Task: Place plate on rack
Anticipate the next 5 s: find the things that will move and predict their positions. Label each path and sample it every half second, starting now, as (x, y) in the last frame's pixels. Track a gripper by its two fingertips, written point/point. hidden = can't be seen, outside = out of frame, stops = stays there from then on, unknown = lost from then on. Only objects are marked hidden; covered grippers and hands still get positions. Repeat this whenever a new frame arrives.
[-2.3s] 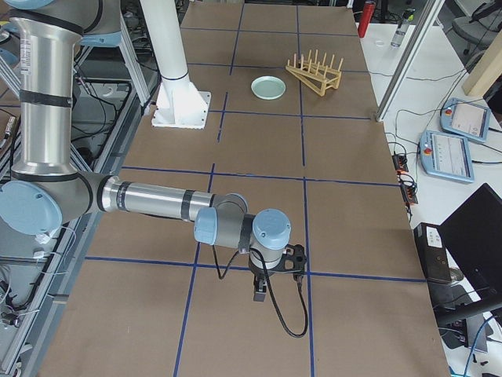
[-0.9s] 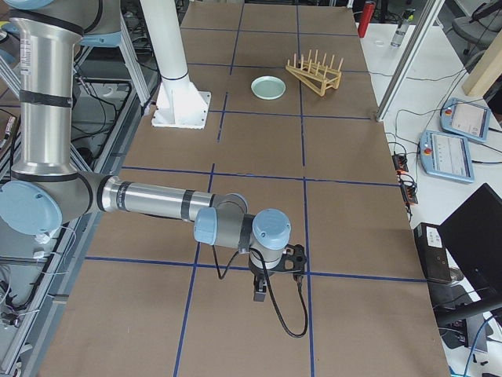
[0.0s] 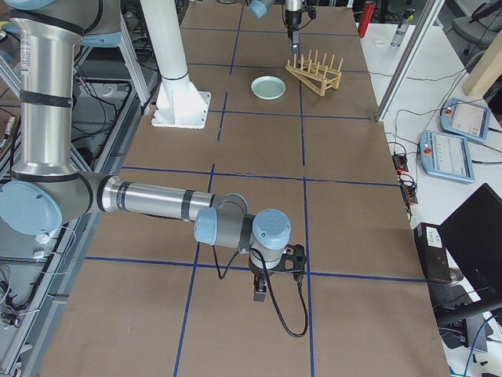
pale green plate: (268, 88) (268, 88) (268, 88) (268, 88) (268, 87) (268, 87) (268, 84) (269, 81) (272, 75) (293, 57) (317, 44)
right gripper: (295, 53)/(294, 49) (287, 71)/(286, 66) (278, 89)/(277, 84) (272, 101)/(271, 97) (271, 100)/(271, 97) (271, 99)/(271, 97) (271, 95)/(271, 93) (272, 88)/(272, 87) (276, 79)/(276, 77) (300, 51)/(300, 49) (325, 30)/(325, 28)

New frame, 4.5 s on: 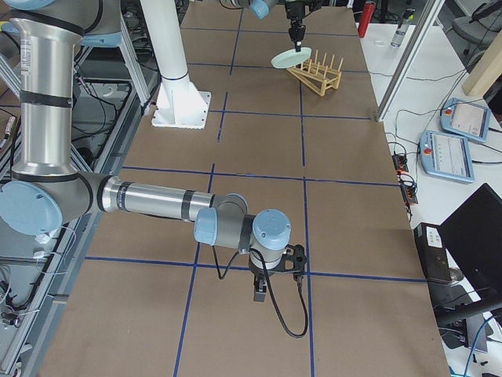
pale green plate: (291, 58) (316, 45) (331, 38) (332, 43) (333, 47) (332, 53) (331, 58) stops
right gripper: (298, 52)/(298, 50) (324, 31)/(324, 29) (340, 20)/(340, 18) (340, 25)/(340, 23) (340, 30)/(340, 28) (338, 36)/(340, 32) (335, 42)/(340, 36) (327, 45)/(332, 38) (314, 44)/(316, 39) (303, 36)/(303, 32) (298, 20)/(298, 16)

